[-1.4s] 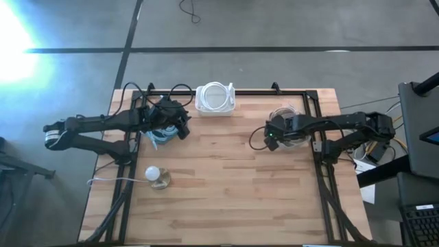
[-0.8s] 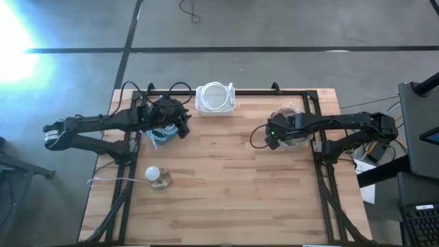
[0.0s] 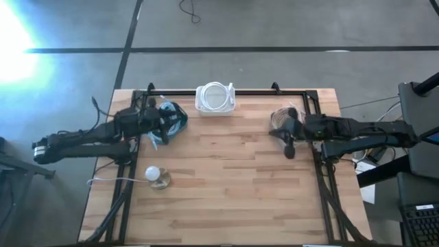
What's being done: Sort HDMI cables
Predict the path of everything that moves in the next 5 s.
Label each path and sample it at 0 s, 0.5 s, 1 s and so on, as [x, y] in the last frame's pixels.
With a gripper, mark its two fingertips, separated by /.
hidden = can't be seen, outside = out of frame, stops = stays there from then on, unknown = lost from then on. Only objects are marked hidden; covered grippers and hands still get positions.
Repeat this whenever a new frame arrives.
robot's left gripper: [178, 111]/[180, 115] [174, 117]/[176, 122] [176, 121]/[177, 126] stops
robot's right gripper: [269, 132]/[269, 132] [273, 143]/[273, 143] [280, 143]/[280, 143] [277, 146]/[277, 146] stops

